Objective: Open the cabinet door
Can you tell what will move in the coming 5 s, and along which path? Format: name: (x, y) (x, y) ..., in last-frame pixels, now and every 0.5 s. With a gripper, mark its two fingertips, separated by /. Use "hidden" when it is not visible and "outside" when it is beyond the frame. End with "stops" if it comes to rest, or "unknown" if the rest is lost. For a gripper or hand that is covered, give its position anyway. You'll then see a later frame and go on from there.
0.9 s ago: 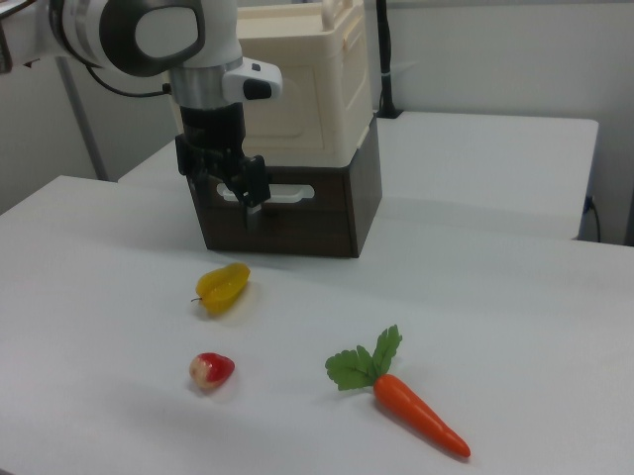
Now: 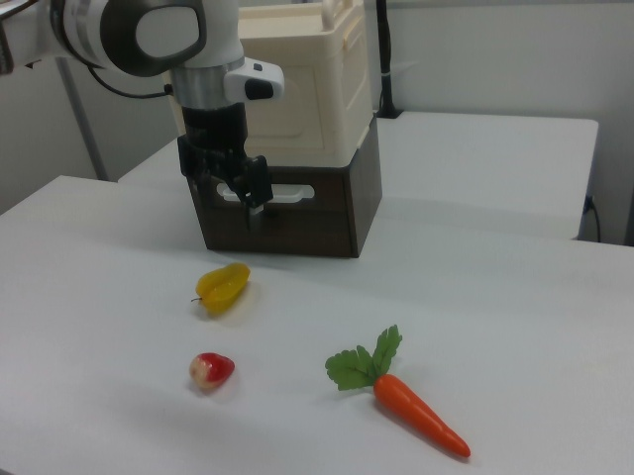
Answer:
gripper: (253, 226)/(211, 207) (256, 227)/(214, 208) (256, 227)/(214, 208) (255, 228)/(213, 209) (261, 222)/(219, 203) (275, 205)/(234, 185) (263, 160)/(223, 149) (243, 138)/(203, 130) (217, 127)/(179, 120) (217, 128)/(188, 122) (200, 123)/(193, 122)

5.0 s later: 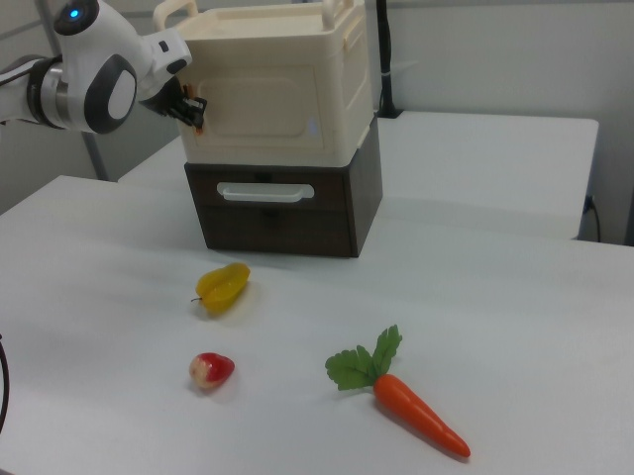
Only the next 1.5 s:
cream cabinet door with orange handle: (255, 108) (256, 116) (258, 124) (260, 131)
gripper: (200, 123)/(193, 122) (198, 125)/(191, 124) (191, 141)/(183, 139) (215, 181)/(185, 172)

